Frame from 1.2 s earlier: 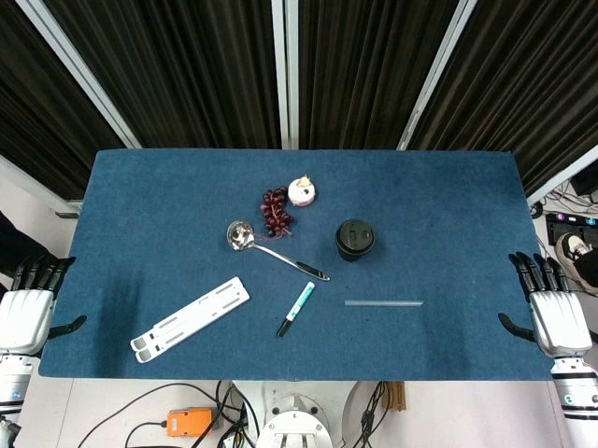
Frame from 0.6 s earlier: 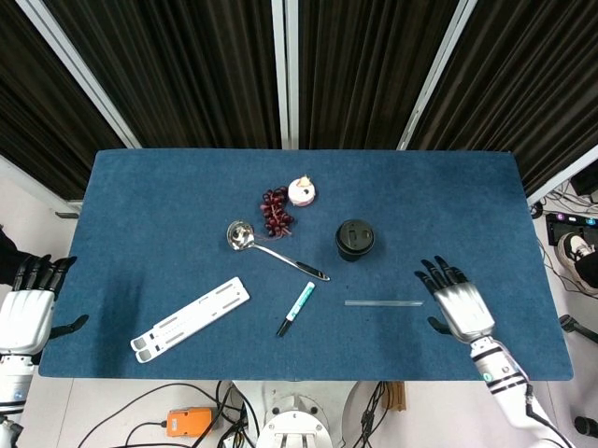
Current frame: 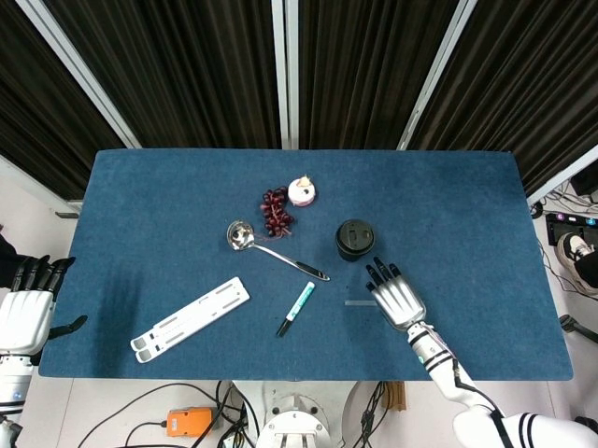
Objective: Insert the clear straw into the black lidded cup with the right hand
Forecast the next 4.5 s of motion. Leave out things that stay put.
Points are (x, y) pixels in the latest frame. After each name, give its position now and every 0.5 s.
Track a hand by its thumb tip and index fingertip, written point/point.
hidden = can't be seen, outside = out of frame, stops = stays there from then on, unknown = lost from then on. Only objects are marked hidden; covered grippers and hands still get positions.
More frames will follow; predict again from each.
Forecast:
clear straw: (384, 303) (384, 303) (380, 298) (374, 270) (363, 229) (355, 221) (356, 223) (360, 227) (366, 232) (367, 231)
right robot hand: (379, 303)/(367, 284) (377, 304)/(365, 287) (373, 302)/(365, 285) (367, 276)/(363, 260) (364, 242)/(359, 221) (363, 240)/(354, 213) (363, 240)/(354, 214) (367, 236)/(361, 205) (374, 229)/(374, 189) (458, 249)/(464, 197)

